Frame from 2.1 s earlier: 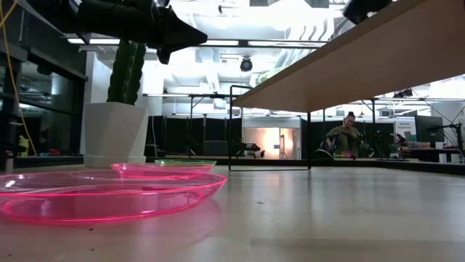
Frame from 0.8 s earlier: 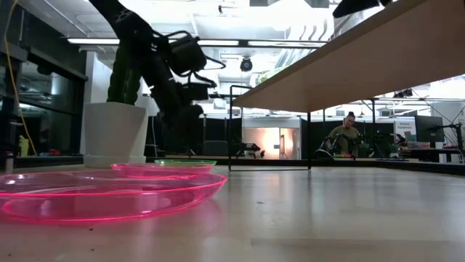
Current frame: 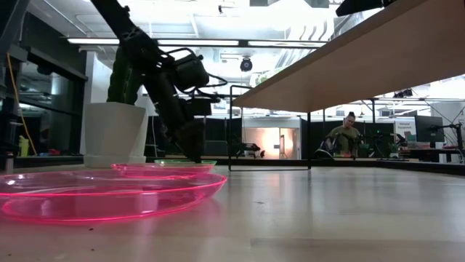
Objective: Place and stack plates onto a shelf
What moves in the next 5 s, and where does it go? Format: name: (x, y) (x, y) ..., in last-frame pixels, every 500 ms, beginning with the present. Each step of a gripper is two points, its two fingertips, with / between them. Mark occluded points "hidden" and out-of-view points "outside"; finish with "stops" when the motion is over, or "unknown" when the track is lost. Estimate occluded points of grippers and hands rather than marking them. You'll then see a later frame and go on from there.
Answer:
green translucent plate: (185, 164) (185, 164) (187, 147) (195, 107) (224, 63) (272, 52) (295, 59) (296, 61) (296, 63) (296, 70) hidden
robot's left gripper: (194, 160)/(198, 163) (194, 167)/(197, 169) (193, 151)/(193, 151) (196, 98)/(196, 98) (220, 48)/(220, 48) (268, 36)/(268, 36) (285, 48)/(285, 48) (286, 52)/(286, 52) (290, 46)/(289, 49) (284, 54)/(282, 60) (279, 58)/(278, 62)

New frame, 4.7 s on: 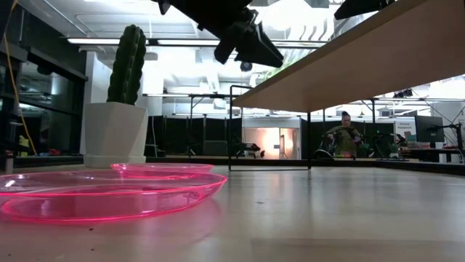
pink translucent plate: (162, 171) (162, 171) (162, 171) (162, 171) (162, 171) (162, 171) (162, 171) (162, 171) (163, 171) (163, 168) (171, 108)
robot's left gripper: (281, 59)/(280, 64) (273, 45)/(271, 45) (221, 12)/(218, 5) (199, 8)/outside (199, 12)/(197, 4) (199, 14)/(197, 7) (196, 35)/(194, 27) (154, 91)/(145, 85) (147, 166)/(140, 173) (152, 169)/(150, 172) (153, 105)/(153, 105)
robot's right gripper: (334, 29)/(334, 29) (332, 32)/(332, 32) (346, 52)/(346, 52) (336, 28)/(336, 28) (331, 37)/(331, 37) (331, 38)/(331, 38) (331, 38)/(331, 38) (331, 40)/(331, 40) (331, 45)/(331, 45) (331, 45)/(331, 45) (332, 49)/(332, 49)

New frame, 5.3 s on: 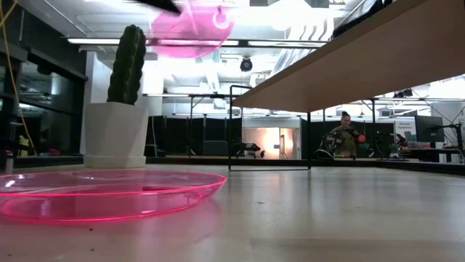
pink translucent plate: (191, 31) (296, 10) (352, 17) (361, 12) (367, 16) hidden hidden hidden hidden hidden hidden
pink translucent plate: (102, 194) (102, 194) (102, 194) (102, 194) (102, 194) (102, 194) (102, 194) (102, 194) (102, 194) (97, 195) (92, 195)
robot's left gripper: (184, 13)/(184, 13) outside outside (336, 1)/(336, 1) outside (352, 22)/(348, 32) (273, 24)/(269, 23) (203, 15)/(200, 11) (177, 78)/(171, 68) (134, 181)/(134, 165) (122, 189)/(122, 169)
robot's right gripper: (331, 45)/(331, 45) (333, 11)/(333, 11) (333, 18)/(333, 18) (333, 23)/(333, 23) (332, 24)/(332, 24) (332, 24)/(332, 24) (332, 33)/(332, 33) (332, 38)/(332, 38) (331, 50)/(331, 50) (332, 56)/(332, 56) (333, 61)/(333, 61)

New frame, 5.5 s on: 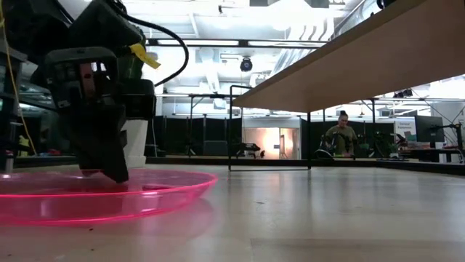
pink translucent plate: (87, 195) (180, 31) (265, 10) (337, 18) (359, 16) (368, 26) (371, 28) stops
robot's left gripper: (124, 180)/(124, 179) (182, 70)/(182, 70) (259, 25)/(259, 25) (322, 24)/(322, 24) (332, 10)/(332, 10) (349, 29)/(349, 29) (348, 30)/(350, 26) (325, 23)/(327, 16) (279, 15)/(278, 5) (250, 11)/(247, 0) outside
robot's right gripper: (333, 61)/(333, 61) (333, 60)/(333, 60) (332, 46)/(332, 46) (333, 48)/(333, 48) (333, 48)/(333, 48) (333, 49)/(333, 49) (334, 50)/(334, 50) (334, 48)/(334, 48) outside/(339, 13) outside outside

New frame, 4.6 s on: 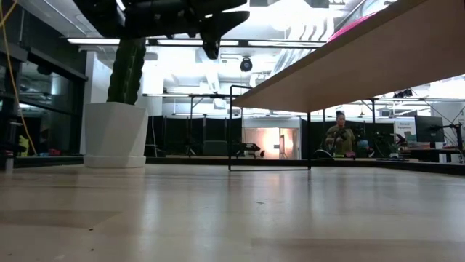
pink translucent plate: (371, 31) (371, 31) (371, 31) (371, 31) (371, 31) (371, 31) (371, 31) (371, 31) (371, 31) (361, 40) (345, 53)
wooden shelf with black metal frame: (363, 76) (363, 76) (363, 76) (363, 76) (363, 76) (363, 76) (363, 76) (363, 76) (363, 76) (360, 80) (355, 85)
robot's left gripper: (250, 12)/(247, 0) outside outside outside outside outside outside outside outside outside outside

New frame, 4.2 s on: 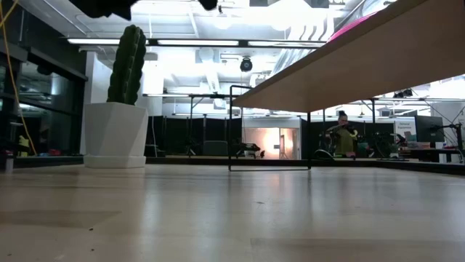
pink translucent plate: (371, 31) (354, 45) (338, 59) (328, 67) stops
pink translucent plate: hidden hidden hidden (338, 209) (333, 209) (328, 208) (327, 208) (313, 206) (273, 202) (219, 196) (195, 187)
wooden shelf with black metal frame: (363, 76) (358, 82) (353, 87) (350, 90) stops
robot's left gripper: outside outside outside outside outside (263, 74)/(258, 55) (290, 165)/(287, 161) (257, 196)/(257, 196) (210, 214)/(210, 214) (181, 207)/(181, 207) (164, 199)/(164, 199)
robot's right gripper: outside outside outside (287, 210)/(287, 210) outside outside outside outside outside outside outside

